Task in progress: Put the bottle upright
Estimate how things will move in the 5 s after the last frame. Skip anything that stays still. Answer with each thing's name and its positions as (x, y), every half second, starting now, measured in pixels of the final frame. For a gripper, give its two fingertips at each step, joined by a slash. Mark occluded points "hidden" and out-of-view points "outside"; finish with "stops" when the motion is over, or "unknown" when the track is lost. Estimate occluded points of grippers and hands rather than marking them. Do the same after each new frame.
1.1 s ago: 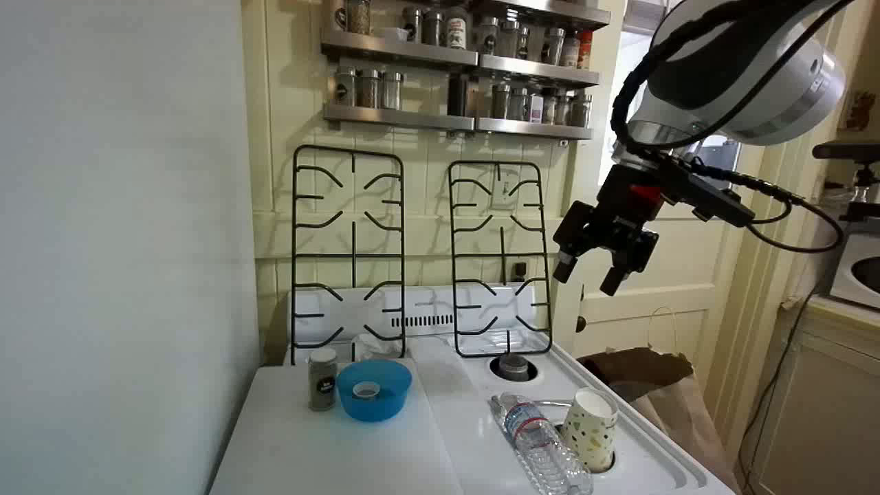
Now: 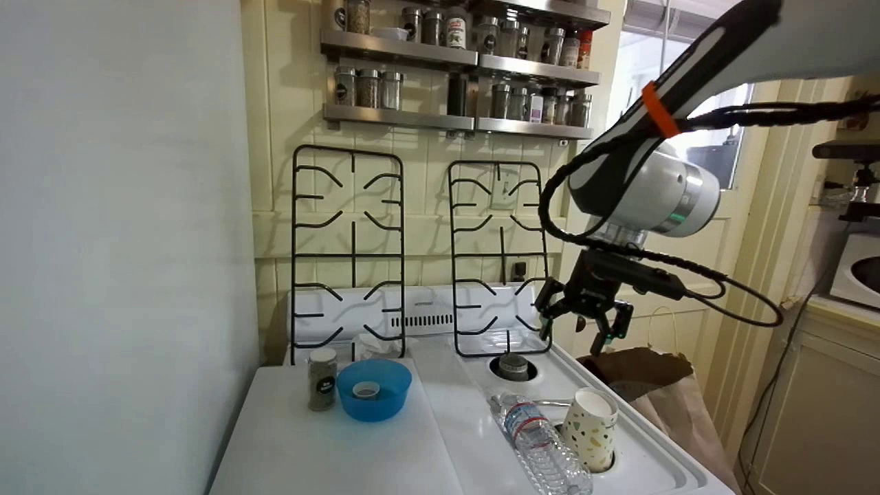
clear plastic water bottle: (545, 448) (545, 448) (545, 448) (546, 449) (548, 450) (550, 450) (543, 439) (490, 417) (437, 396) (406, 405) (401, 408)
gripper: (592, 354)/(545, 340) (573, 366)/(527, 354) (546, 399)/(500, 388) (525, 399)/(481, 390) (523, 406)/(488, 401) (521, 409)/(505, 407) (514, 379)/(499, 378) (476, 329)/(462, 329) (430, 319)/(417, 322) (406, 326)/(399, 334) (410, 316)/(397, 332)

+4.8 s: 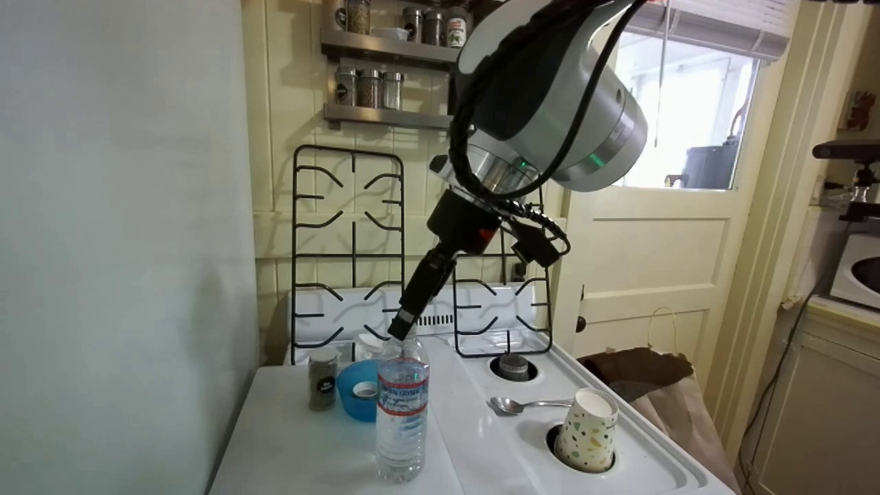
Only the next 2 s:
gripper: (406, 323)/(396, 336) (417, 289)/(398, 297) (470, 262)/(442, 260) (525, 286)/(491, 288) (538, 316)/(507, 319)

